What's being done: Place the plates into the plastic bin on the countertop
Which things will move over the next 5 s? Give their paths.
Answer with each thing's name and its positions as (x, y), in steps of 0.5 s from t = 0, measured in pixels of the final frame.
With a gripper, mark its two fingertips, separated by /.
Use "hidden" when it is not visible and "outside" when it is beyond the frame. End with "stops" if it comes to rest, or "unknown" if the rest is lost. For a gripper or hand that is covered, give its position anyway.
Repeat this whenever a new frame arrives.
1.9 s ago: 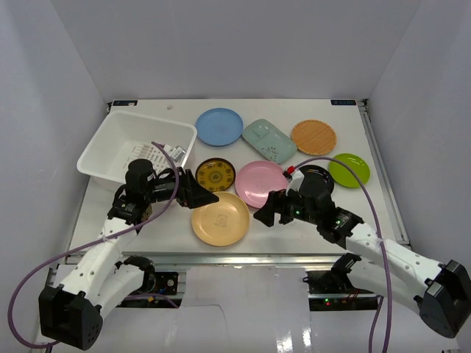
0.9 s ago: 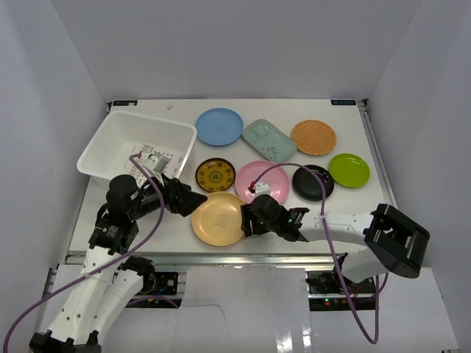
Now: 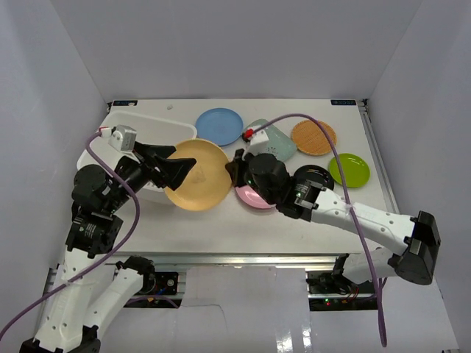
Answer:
tan round plate: (197, 174) (153, 145) (151, 148) (157, 163) (157, 168) (157, 168) (157, 168) (157, 168) (157, 168) (157, 168) hidden
pink round plate: (262, 184) (262, 184) (262, 184) (262, 184) (262, 184) (262, 184) (257, 192) (230, 150) (151, 136) (152, 156) (156, 167)
robot's left gripper: (175, 147)/(195, 158) (152, 142)/(175, 150) (156, 156)/(179, 159) (179, 176)/(195, 174) (220, 200)/(235, 197) (232, 193)/(243, 191) (231, 193)/(231, 193) (193, 147)/(193, 147) (127, 152)/(127, 152) (121, 161)/(127, 154) (131, 147)/(149, 133)
robot's right gripper: (227, 164)/(227, 164) (170, 119)/(170, 119) (157, 140)/(173, 134) (210, 133)/(218, 130) (282, 176)/(288, 175) (279, 187)/(285, 186) (276, 193)/(283, 191) (269, 177)/(277, 175) (257, 188)/(267, 186) (234, 180)/(249, 180) (231, 175)/(236, 176)

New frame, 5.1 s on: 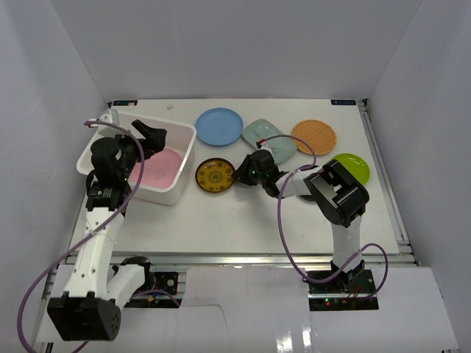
yellow patterned plate with dark rim: (215, 175) (236, 175) (177, 122) (140, 135) (156, 164) (162, 172) stops
black round plate: (313, 182) (313, 182) (313, 182) (313, 182) (313, 182) (313, 182) (313, 182) (313, 182) (313, 182) (302, 193) (269, 165)
robot's left gripper: (143, 139)/(163, 130) (174, 146)/(194, 152) (168, 133)/(188, 145) (164, 131)/(185, 141) (167, 131)/(187, 139) (166, 131)/(187, 133) (219, 148)/(237, 146) (266, 188)/(282, 187) (288, 182)/(297, 180) (296, 181)/(296, 181) (252, 162)/(252, 162)
robot's right gripper: (233, 175)/(235, 175) (255, 174)/(255, 174) (198, 118)/(198, 118) (160, 132)/(160, 132) (157, 144)/(164, 142) (164, 145)/(174, 142) (280, 148)/(285, 148) (333, 151)/(338, 153) (321, 158)/(326, 159) stops

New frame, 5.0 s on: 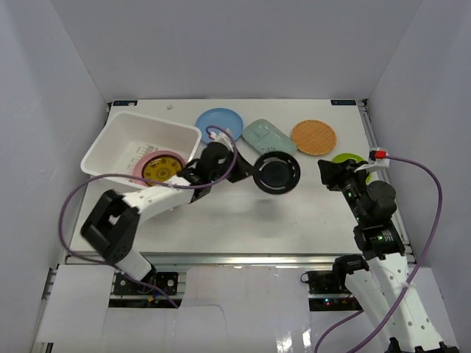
black round plate: (276, 173) (195, 119) (151, 152) (162, 166) stops
blue round plate: (219, 126) (219, 126) (219, 126) (219, 126) (219, 126) (217, 126) (206, 124) (181, 129) (152, 137) (146, 148) (138, 158)
robot's left gripper: (257, 170)/(257, 170) (145, 124)/(145, 124) (134, 158)/(134, 158) (128, 164)/(144, 148) (169, 140)/(188, 147) (188, 165)/(205, 182) (182, 161)/(201, 177) (178, 160)/(198, 174) (127, 158)/(152, 153) (121, 159)/(146, 153) (129, 157)/(153, 151)
robot's right gripper: (320, 160)/(325, 161) (305, 166)/(309, 167) (283, 173)/(288, 173) (248, 160)/(256, 162) (229, 138)/(240, 145) (225, 138)/(233, 143) (225, 136)/(225, 136) (239, 91)/(239, 91) (176, 114)/(176, 114) (171, 142)/(173, 142) (162, 150)/(172, 148)

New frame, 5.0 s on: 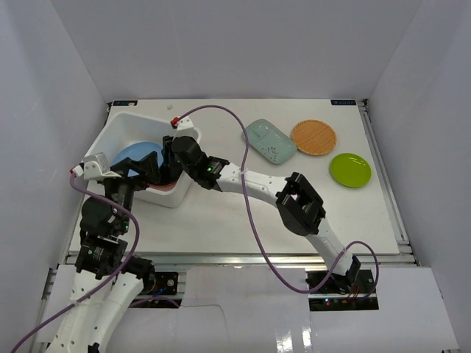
pale green rectangular plate: (269, 141) (269, 141) (269, 141) (269, 141) (262, 133) (241, 111) (175, 132) (143, 147) (144, 151) stops
robot's left gripper: (130, 157)/(154, 151) (189, 152)/(207, 150) (244, 176)/(264, 182) (186, 160)/(209, 172) (173, 173)/(199, 181) (150, 159)/(176, 162) (118, 153)/(143, 156) (128, 154)/(154, 155) (132, 154)/(157, 154) (142, 155)/(167, 156) (147, 156)/(172, 158)
robot's right gripper: (163, 150)/(173, 148) (280, 112)/(280, 112) (314, 156)/(324, 165) (284, 153)/(291, 161) (282, 148)/(282, 148) (266, 107)/(266, 107) (176, 109)/(176, 109) (167, 141)/(170, 141) (162, 134)/(176, 135) (284, 120)/(292, 125) (311, 151)/(317, 162)

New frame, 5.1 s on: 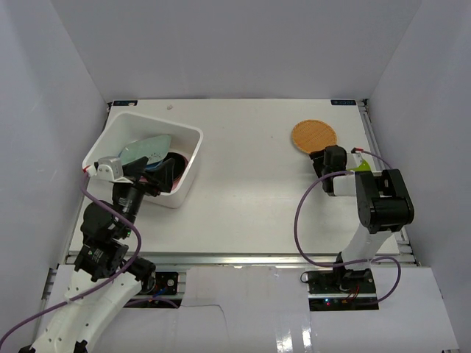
orange woven plate: (313, 138) (306, 129) (258, 114) (168, 109) (143, 149) (136, 154) stops
lime green round plate: (350, 170) (350, 170) (350, 170) (350, 170) (350, 170) (350, 170) (350, 170) (350, 170) (335, 163) (278, 113) (163, 105)
robot's left gripper: (148, 156)/(172, 158) (148, 156)/(173, 158) (147, 156)/(172, 157) (134, 157)/(159, 155) (130, 157)/(155, 153) (156, 150)/(179, 149) (249, 166)/(267, 171) (214, 161)/(234, 175) (183, 172)/(208, 182) (148, 166)/(175, 168) (125, 165)/(151, 161)
robot's right gripper: (313, 153)/(318, 165) (316, 148)/(316, 149) (279, 115)/(279, 115) (180, 119)/(181, 119) (160, 144)/(168, 145) (199, 133)/(203, 133) (367, 129)/(378, 139) (362, 186)/(365, 200) (345, 177)/(345, 177) (296, 121)/(296, 121) (174, 111)/(174, 111)

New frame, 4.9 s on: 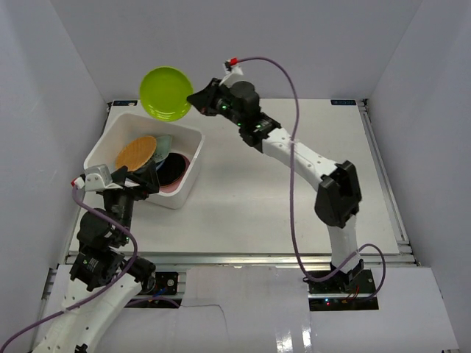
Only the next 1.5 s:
lime green round plate: (166, 93) (149, 145) (136, 152) (136, 152)
robot's left gripper: (127, 165)/(153, 160) (125, 165)/(151, 160) (132, 164)/(158, 159) (174, 152)/(196, 159)
robot's right gripper: (189, 98)/(189, 98) (167, 141)/(170, 142) (179, 143)/(191, 143) (271, 159)/(292, 152)

